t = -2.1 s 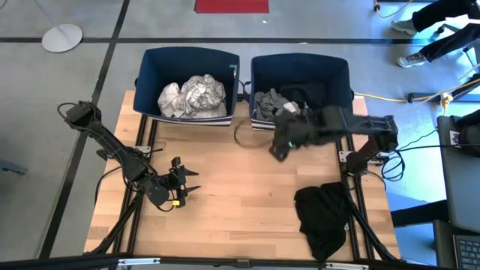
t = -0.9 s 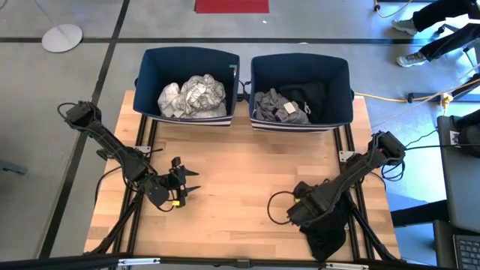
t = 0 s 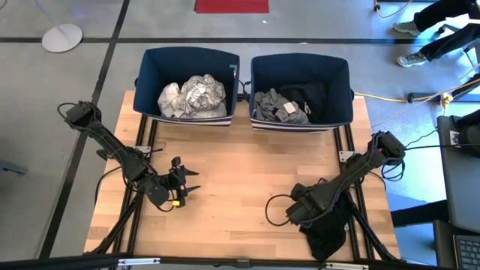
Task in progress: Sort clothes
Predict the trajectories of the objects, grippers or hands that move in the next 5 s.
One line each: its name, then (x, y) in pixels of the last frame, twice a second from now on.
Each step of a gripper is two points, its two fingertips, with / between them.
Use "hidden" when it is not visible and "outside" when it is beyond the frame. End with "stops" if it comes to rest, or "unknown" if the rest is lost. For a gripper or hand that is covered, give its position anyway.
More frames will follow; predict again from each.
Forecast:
black garment: (323, 219) (312, 213) (267, 167) (272, 133) (282, 98) (294, 79) (295, 86) (287, 94) (280, 101) stops
robot's right gripper: (314, 206)/(314, 206) (291, 185)/(291, 185) (281, 144)/(281, 143) (283, 91)/(283, 91) (298, 21)/(298, 21) outside (319, 10)/(319, 10) (299, 59)/(299, 59) (285, 89)/(285, 89) (281, 90)/(288, 82) (278, 130)/(286, 120)

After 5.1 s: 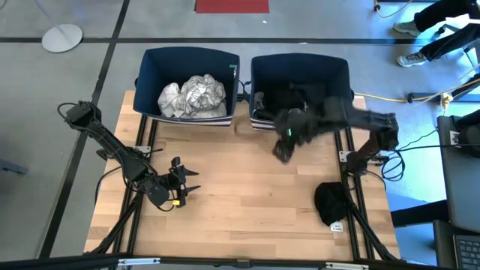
black beanie with white tag: (332, 203) (332, 203) (332, 203) (328, 203) (318, 204) (308, 204) (282, 194) (255, 139) (274, 98) (290, 94) (300, 100)
robot's right gripper: (278, 146)/(285, 136) (299, 188)/(306, 178) (320, 202)/(329, 194) (322, 200)/(331, 193) (322, 198)/(325, 196) (311, 201)/(311, 201) (279, 192)/(279, 192) (257, 141)/(258, 140) (288, 79)/(289, 79) (301, 78)/(303, 76) (298, 85)/(308, 80)

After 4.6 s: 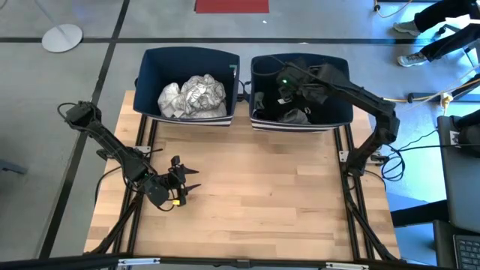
black beanie with white tag: (293, 95) (301, 101) stops
robot's left gripper: (199, 173)/(201, 184) (199, 174)/(201, 185) (199, 175)/(201, 186) (208, 173)/(207, 184) (204, 157)/(203, 165) (193, 160)/(193, 161) (187, 164)/(187, 164) stops
robot's right gripper: (301, 80)/(304, 78) (296, 87)/(307, 81) (274, 144)/(279, 131) (272, 174)/(273, 161) (282, 171)/(282, 164) (289, 164)/(288, 160) (290, 166)/(289, 162) (295, 160)/(295, 156) (298, 158)/(298, 154) (302, 156)/(302, 152) (302, 163)/(302, 160)

